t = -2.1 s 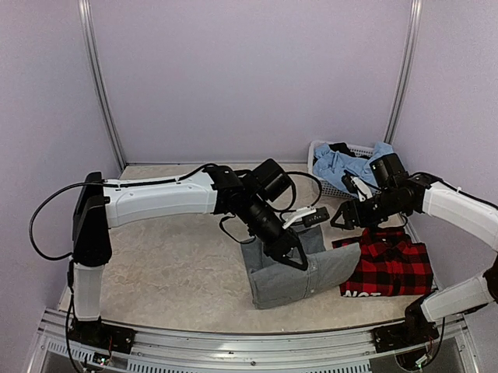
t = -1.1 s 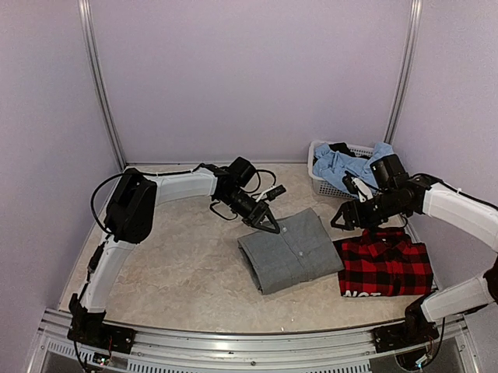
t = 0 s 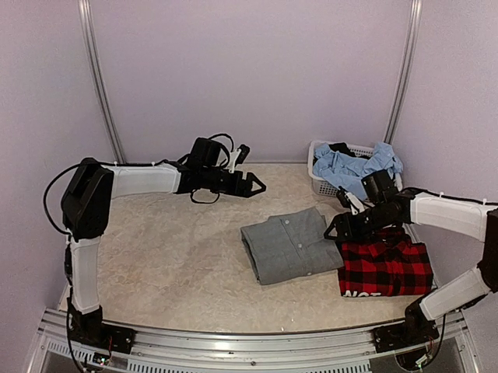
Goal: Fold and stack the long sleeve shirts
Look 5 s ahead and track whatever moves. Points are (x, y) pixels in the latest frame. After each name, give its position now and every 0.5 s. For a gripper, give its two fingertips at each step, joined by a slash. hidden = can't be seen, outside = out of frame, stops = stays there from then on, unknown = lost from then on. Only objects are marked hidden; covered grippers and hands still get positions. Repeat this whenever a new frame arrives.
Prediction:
robot's left gripper: (249, 188)/(265, 190) (230, 211)/(249, 209) (238, 217)/(255, 213) (240, 228)/(256, 224) (247, 230)/(257, 228) (258, 220)/(259, 220) (267, 214)/(267, 214) (263, 218)/(263, 218) (249, 215)/(261, 212) (247, 207)/(261, 205) (268, 225)/(281, 224)
robot's right gripper: (325, 235)/(341, 235) (320, 223)/(339, 223) (312, 216)/(328, 217) (309, 216)/(315, 217) (311, 216)/(313, 217) (315, 214)/(316, 214) (326, 207)/(326, 207) (324, 223)/(331, 223) (324, 217)/(336, 216) (314, 212)/(325, 212) (308, 211)/(319, 211)

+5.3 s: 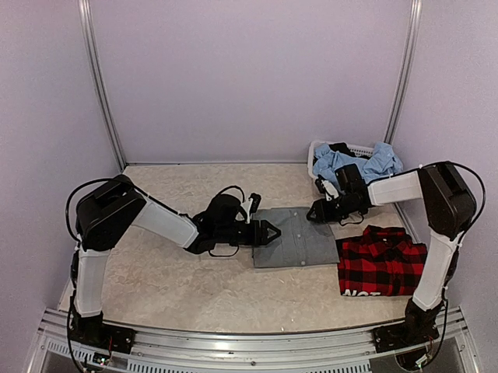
grey button-up shirt: (293, 238) (293, 238) (293, 238) (293, 238) (279, 241) (257, 255) (248, 262) (247, 262) (253, 269) (259, 276) (259, 276)
robot's left gripper: (267, 234)/(280, 234) (264, 234)/(278, 234) (257, 227)/(272, 227) (244, 231)/(259, 229) (219, 213)/(236, 210) (208, 221)/(224, 219) (214, 242)/(226, 239) (218, 239)/(230, 235) (220, 255)/(229, 253) (212, 253)/(226, 250) (225, 258)/(236, 253)
robot's right gripper: (307, 217)/(318, 217) (310, 206)/(325, 205) (314, 217)/(332, 216) (313, 226)/(330, 225) (298, 226)/(311, 223) (264, 242)/(271, 233) (272, 230)/(283, 221) (285, 274)/(300, 269) (290, 270)/(306, 266) (295, 273)/(311, 270) (291, 276)/(307, 274)

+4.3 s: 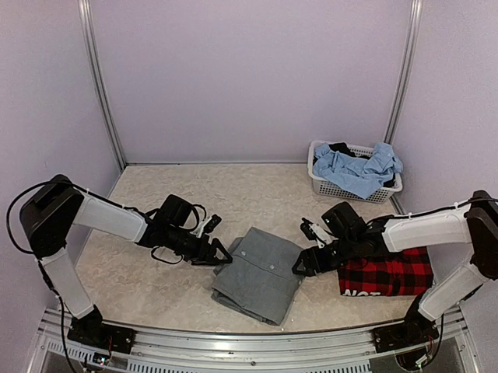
grey button-up shirt: (259, 276) (259, 276) (260, 277) (257, 261) (238, 208) (210, 224) (156, 212) (192, 231) (222, 248) (227, 248) (227, 248)
robot's left gripper: (219, 262)/(231, 260) (215, 258)/(228, 254) (235, 265)/(243, 261) (245, 272)/(246, 272) (239, 197)/(240, 197) (209, 205)/(211, 206) (155, 190)/(156, 190) (213, 223)/(215, 224) (243, 249)/(254, 258) (252, 237)/(276, 251) (191, 234)/(216, 235)
robot's right gripper: (293, 271)/(309, 267) (294, 274)/(310, 271) (289, 276)/(305, 273) (287, 276)/(303, 273) (307, 252)/(325, 249) (317, 249)/(335, 245) (317, 254)/(335, 250) (318, 256)/(336, 253) (321, 258)/(339, 254) (318, 261)/(336, 258) (312, 261)/(329, 259)

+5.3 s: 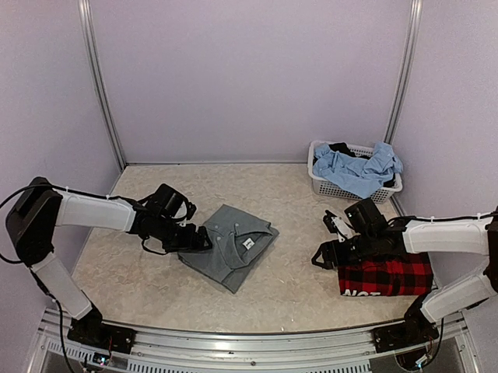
grey button-up shirt: (228, 248) (250, 256) (254, 255) (255, 255) (252, 255) stops
red and black plaid shirt: (384, 263) (384, 263) (384, 263) (384, 263) (384, 263) (384, 263) (384, 263) (384, 263) (384, 263) (369, 255) (356, 246)
robot's left gripper: (188, 248)/(211, 246) (228, 284)/(250, 287) (257, 287)/(279, 298) (206, 220)/(229, 219) (213, 236)/(229, 233) (208, 260)/(221, 259) (190, 263)/(207, 261) (188, 247)/(207, 245) (191, 251)/(211, 250) (180, 232)/(202, 229) (170, 228)/(195, 222)
robot's right gripper: (312, 262)/(329, 259) (314, 258)/(332, 255) (317, 252)/(334, 250) (297, 268)/(315, 271) (287, 270)/(304, 276) (275, 257)/(292, 261) (283, 242)/(303, 242) (332, 247)/(357, 245) (336, 256)/(355, 253) (323, 245)/(339, 242) (308, 233)/(323, 229)

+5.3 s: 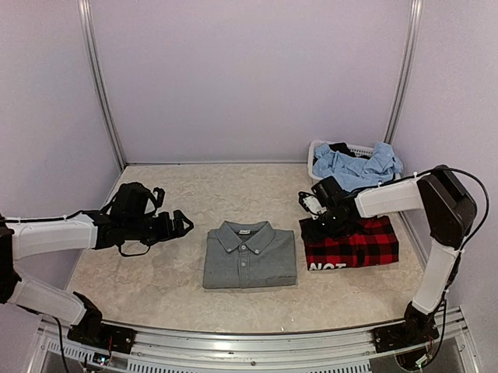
grey button-up shirt: (250, 256) (250, 256) (250, 256) (250, 256) (250, 256) (249, 260) (247, 263) (272, 253) (305, 238) (331, 223) (344, 221)
robot's left gripper: (169, 233)/(192, 225) (175, 235)/(197, 228) (186, 247)/(205, 239) (190, 257)/(207, 248) (198, 255)/(213, 247) (217, 261)/(227, 255) (219, 264)/(227, 259) (205, 258)/(215, 255) (203, 249)/(214, 246) (209, 251)/(219, 249) (217, 250)/(227, 248)
robot's right gripper: (302, 238)/(316, 232) (301, 244)/(319, 235) (287, 245)/(306, 240) (280, 256)/(297, 256) (275, 255)/(292, 256) (271, 255)/(283, 260) (268, 263)/(274, 266) (281, 243)/(282, 243) (326, 221)/(327, 221) (351, 204)/(352, 204) (361, 209)/(362, 209)

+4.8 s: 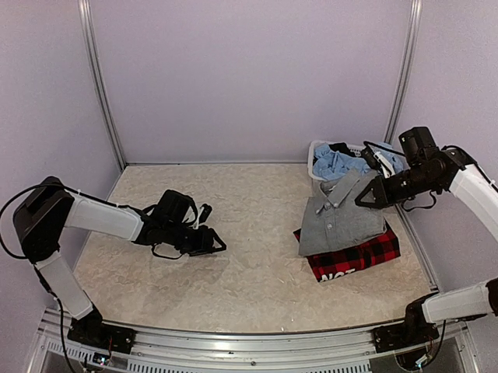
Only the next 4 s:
grey button-up shirt: (342, 215) (347, 230) (353, 231) (358, 231) stops
robot's left gripper: (215, 250)/(225, 248) (222, 250)/(232, 248) (226, 253)/(235, 251) (228, 252)/(237, 250) (223, 245)/(236, 244) (176, 200)/(206, 196) (141, 195)/(167, 183) (120, 172)/(147, 161) (112, 169)/(139, 158)
robot's right gripper: (357, 201)/(358, 201) (365, 218)/(366, 218) (376, 221)/(380, 220) (380, 221)/(391, 219) (380, 218)/(406, 214) (372, 200)/(401, 199) (364, 186)/(392, 186) (372, 172)/(400, 172) (372, 173)/(400, 172)

